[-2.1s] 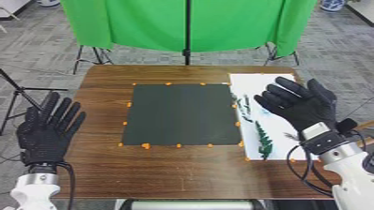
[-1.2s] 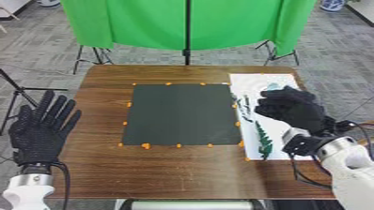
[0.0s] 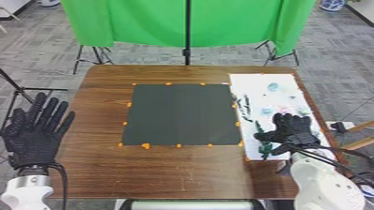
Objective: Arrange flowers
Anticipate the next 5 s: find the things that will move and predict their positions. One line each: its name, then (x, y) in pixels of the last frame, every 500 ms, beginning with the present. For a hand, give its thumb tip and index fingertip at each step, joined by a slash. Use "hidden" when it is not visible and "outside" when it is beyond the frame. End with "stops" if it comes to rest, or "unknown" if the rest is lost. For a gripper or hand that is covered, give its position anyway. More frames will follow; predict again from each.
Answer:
green fern sprig: (264, 141) (264, 141) (264, 139) (266, 139) (236, 130) (206, 121) (176, 114) (152, 113) (147, 123) (142, 133) (141, 136)
left: (19, 109)/(41, 93) (19, 111)/(42, 94) (19, 111)/(43, 96) (18, 111)/(41, 96) (18, 111)/(42, 95) (19, 110)/(43, 95) (21, 111)/(45, 96) (24, 113)/(47, 99) (27, 113)/(50, 100) (31, 113)/(53, 101) (35, 112)/(56, 101)
right: (255, 136)/(276, 116) (250, 148)/(271, 127) (260, 152)/(267, 131) (266, 146)/(271, 130) (236, 137)/(240, 120) (206, 128)/(209, 111) (176, 121)/(179, 104) (150, 122)/(154, 105) (139, 132)/(142, 116) (128, 142)/(130, 127) (131, 148)/(132, 131)

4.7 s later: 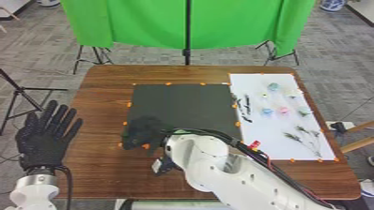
green fern sprig: (140, 137) (143, 136) (150, 132) (153, 130) (153, 129) stops
left: (32, 113)/(54, 101) (37, 111)/(58, 101) (39, 110)/(60, 99) (41, 110)/(62, 99) (43, 110)/(63, 99) (44, 110)/(64, 99) (44, 112)/(64, 101) (43, 113)/(64, 102) (42, 114)/(64, 104) stops
right: (124, 146)/(126, 132) (136, 149)/(137, 131) (136, 146)/(140, 128) (135, 143)/(143, 123) (137, 142)/(146, 121) (139, 142)/(148, 118) (140, 143)/(151, 120) (141, 145)/(155, 122) (143, 146)/(158, 124) (137, 151)/(148, 129) (181, 143)/(192, 125)

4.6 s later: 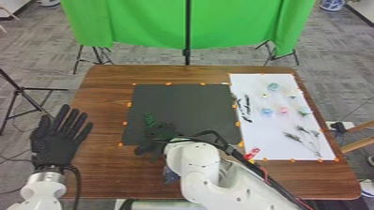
branching sprig with olive buds: (304, 141) (304, 141) (304, 141) (304, 141) (304, 141) (306, 141) (304, 138) (254, 132) (204, 126) (165, 121) (171, 122)
left: (46, 116)/(67, 106) (42, 117)/(63, 106) (39, 118)/(60, 106) (35, 120)/(57, 107) (34, 121)/(57, 109) (36, 124)/(58, 113) (38, 124)/(60, 113) (52, 122)/(72, 112) (65, 119)/(85, 110) (76, 117)/(95, 109) (78, 118)/(97, 110)
right: (136, 152)/(146, 131) (192, 140)/(204, 124) (249, 129)/(261, 117) (306, 117)/(318, 110) (306, 135)/(323, 123) (307, 139)/(320, 126) (306, 134)/(319, 122) (255, 128)/(265, 114) (205, 121)/(211, 106) (165, 116)/(169, 100) (169, 119)/(176, 104)

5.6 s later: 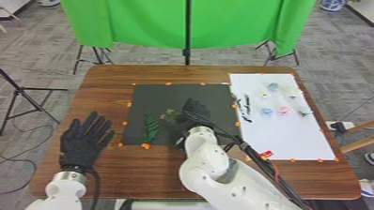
branching sprig with olive buds: (177, 121) (176, 128) stops
left: (76, 120)/(95, 112) (75, 121)/(94, 113) (71, 123)/(90, 115) (66, 125)/(85, 116) (64, 125)/(82, 117) (62, 125)/(80, 117) (61, 125)/(80, 116) (61, 124)/(80, 116) (62, 125)/(81, 116) (65, 123)/(84, 114) (65, 122)/(84, 114)
right: (176, 121)/(185, 106) (171, 126)/(181, 112) (178, 131)/(188, 116) (187, 137)/(198, 119) (179, 142)/(189, 123) (173, 142)/(184, 122) (196, 117)/(211, 100) (222, 100)/(237, 82) (231, 104)/(243, 86) (237, 107)/(244, 90) (237, 105)/(242, 91)

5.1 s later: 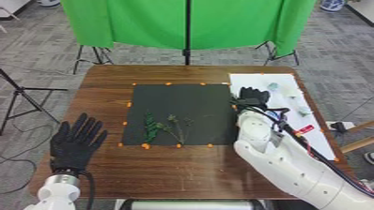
dark forked sprig: (242, 107) (237, 96) (226, 110) (214, 123) (208, 126) (203, 128) stops
right: (237, 105)/(241, 91) (230, 97)/(237, 79) (218, 111)/(227, 94) (206, 126)/(217, 109) (201, 125)/(215, 109) (196, 120)/(215, 106) (199, 128)/(218, 113) (200, 144)/(213, 126) (194, 147)/(207, 128) stops

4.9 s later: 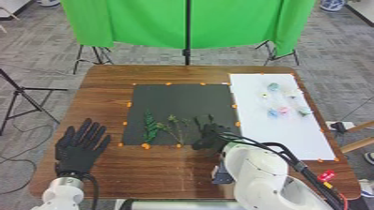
small blue flower: (273, 113) (273, 113) (273, 113) hidden hidden hidden hidden (241, 97) (179, 97) hidden hidden
left: (71, 127)/(89, 119) (70, 128)/(88, 119) (70, 128)/(87, 120) (70, 127)/(88, 119) (71, 124)/(89, 116) (71, 124)/(89, 116) (70, 125)/(88, 117) (69, 125)/(88, 117) (70, 125)/(88, 116) (74, 120)/(91, 111) (75, 119)/(93, 111)
right: (193, 146)/(205, 127) (190, 152)/(203, 129) (197, 143)/(213, 121) (231, 110)/(238, 96) (257, 110)/(263, 97) (263, 118)/(265, 107) (255, 109)/(255, 100) (238, 100)/(237, 93) (172, 104)/(168, 96) (133, 122)/(128, 111) (128, 132)/(126, 115)

